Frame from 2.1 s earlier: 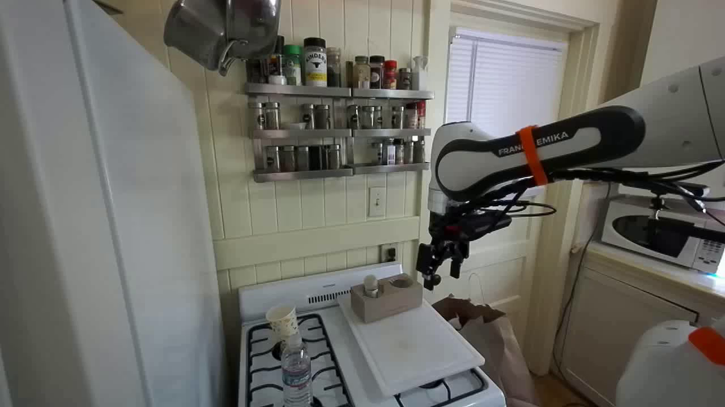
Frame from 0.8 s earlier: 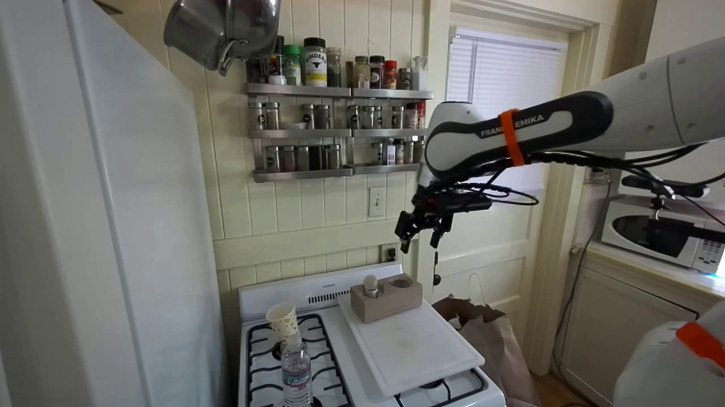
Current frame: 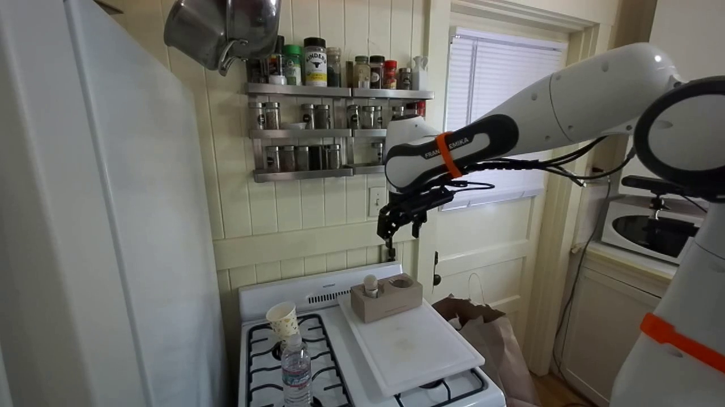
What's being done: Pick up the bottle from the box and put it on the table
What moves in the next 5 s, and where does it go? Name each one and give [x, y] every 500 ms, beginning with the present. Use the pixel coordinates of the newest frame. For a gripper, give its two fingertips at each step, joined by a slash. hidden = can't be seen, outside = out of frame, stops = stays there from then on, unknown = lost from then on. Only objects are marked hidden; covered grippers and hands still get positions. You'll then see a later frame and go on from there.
small glass spice bottle: [372, 296] [372, 296] [372, 296] [372, 296] [372, 296] [372, 296] [372, 296] [371, 296] [370, 293] [369, 289] [372, 281]
gripper: [415, 237]/[391, 248] [407, 241]/[383, 251] [393, 261]/[369, 272] [383, 271]/[360, 282] [381, 270]/[359, 281] [380, 272]/[357, 281] [383, 279]/[361, 288] [379, 285]/[362, 291] [376, 286]/[364, 291] [376, 281]/[364, 285] [380, 273]/[367, 277]

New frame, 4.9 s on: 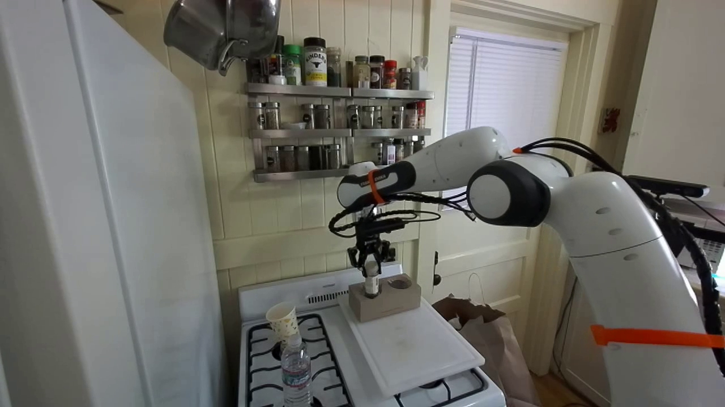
small glass spice bottle: [372, 280] [377, 281] [382, 302] [381, 321] stops
gripper: [379, 274]/[367, 278] [384, 273]/[371, 278] [392, 294]/[378, 300] [390, 316]/[376, 321] [392, 319]/[377, 324] [398, 314]/[371, 324] [402, 300]/[375, 310] [402, 291]/[376, 308] [392, 291]/[367, 310] [383, 301]/[367, 315] [386, 301]/[371, 316]

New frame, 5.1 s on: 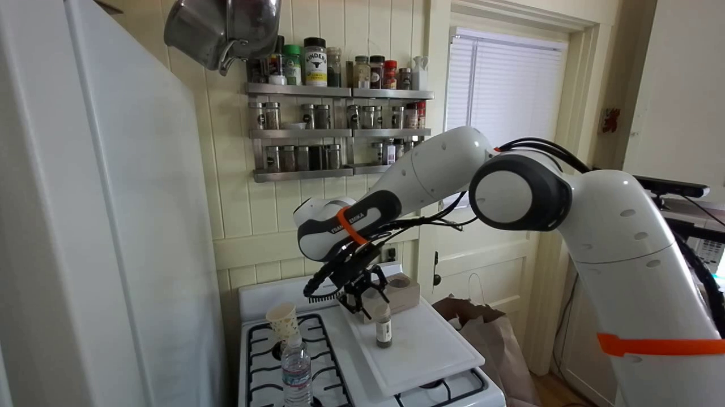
small glass spice bottle: [384, 326] [384, 326] [383, 326] [383, 325] [388, 322] [391, 322] [391, 326] [392, 323] [392, 322] [396, 326] [399, 327]
gripper: [387, 301]/[371, 317] [388, 300]/[371, 316] [388, 302]/[373, 316] [387, 304]/[375, 316] [392, 299]/[380, 311] [395, 300]/[383, 312] [395, 304]/[382, 315] [396, 302]/[383, 313] [396, 300]/[383, 311] [395, 301]/[384, 311] [390, 304]/[389, 304]

